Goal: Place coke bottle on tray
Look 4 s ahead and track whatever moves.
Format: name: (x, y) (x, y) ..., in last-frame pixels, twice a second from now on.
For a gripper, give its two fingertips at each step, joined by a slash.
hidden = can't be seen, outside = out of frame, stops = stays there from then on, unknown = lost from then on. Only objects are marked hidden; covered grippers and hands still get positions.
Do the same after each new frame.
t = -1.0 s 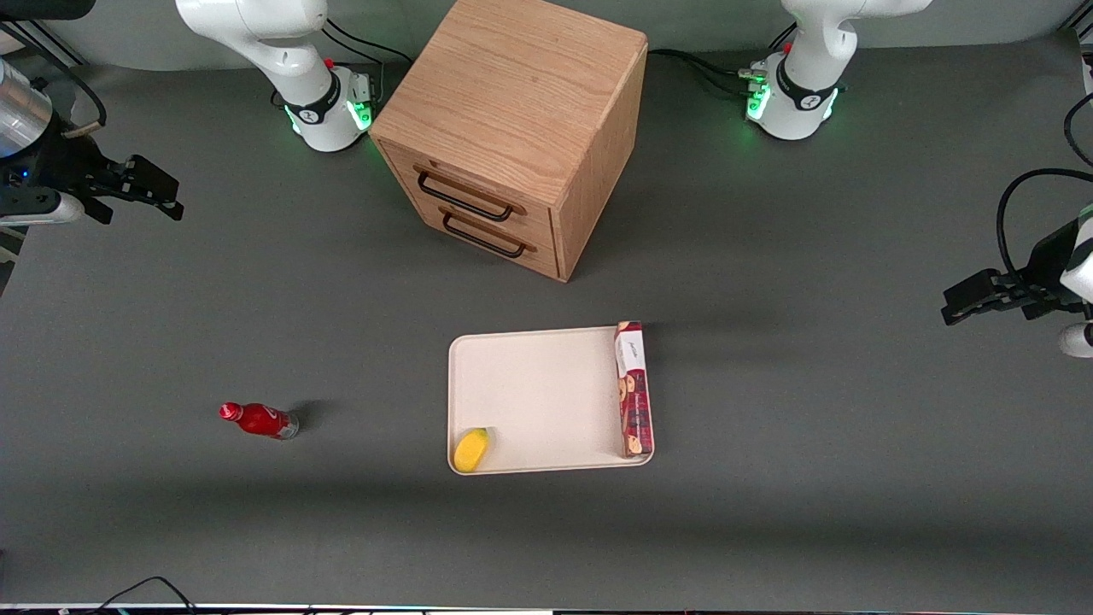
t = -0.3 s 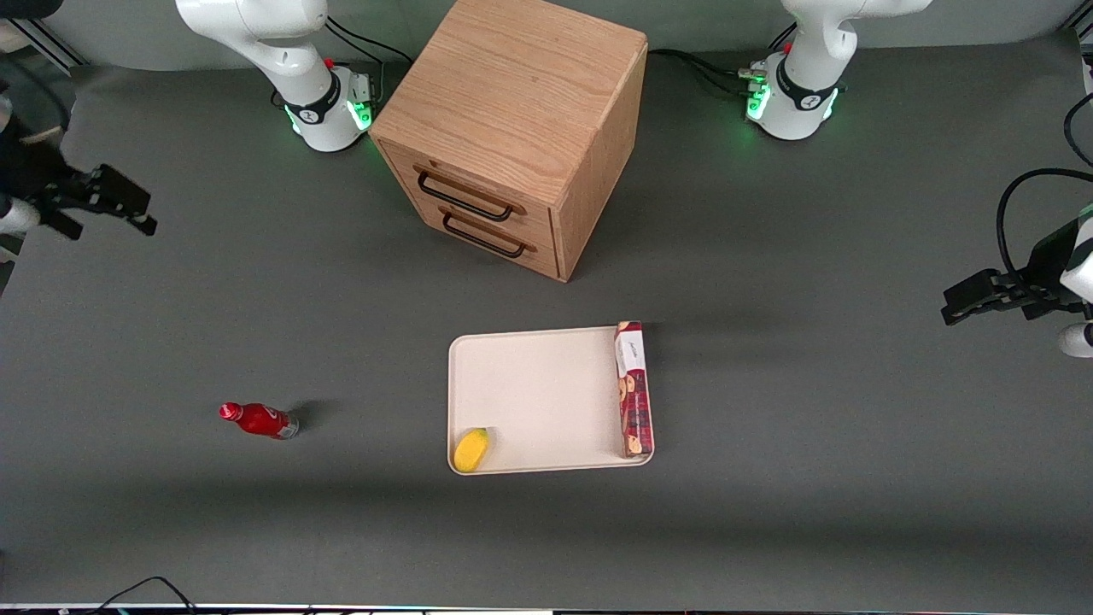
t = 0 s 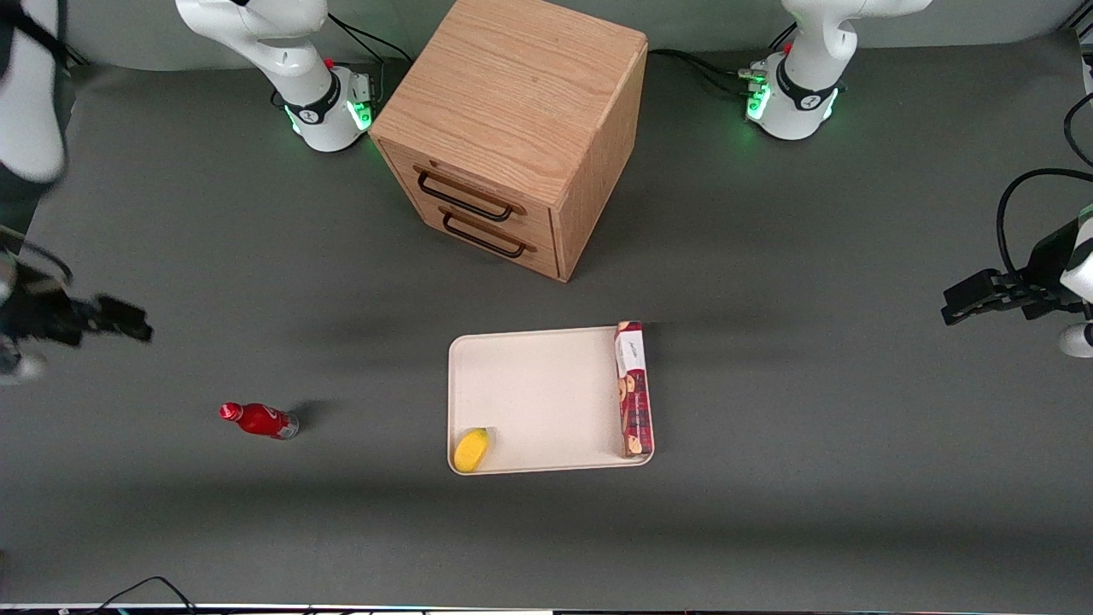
red coke bottle: (261, 420) (261, 420) (261, 420) (258, 419) (229, 383) (278, 327) (432, 356) (463, 370) (465, 371)
gripper: (82, 337)/(146, 333) (189, 424)/(241, 423) (208, 419)/(251, 419) (223, 417)/(239, 417) (161, 378)/(182, 377) (247, 280)/(269, 282) (410, 330)/(428, 337) (442, 353)/(460, 363) (389, 332)/(440, 358)

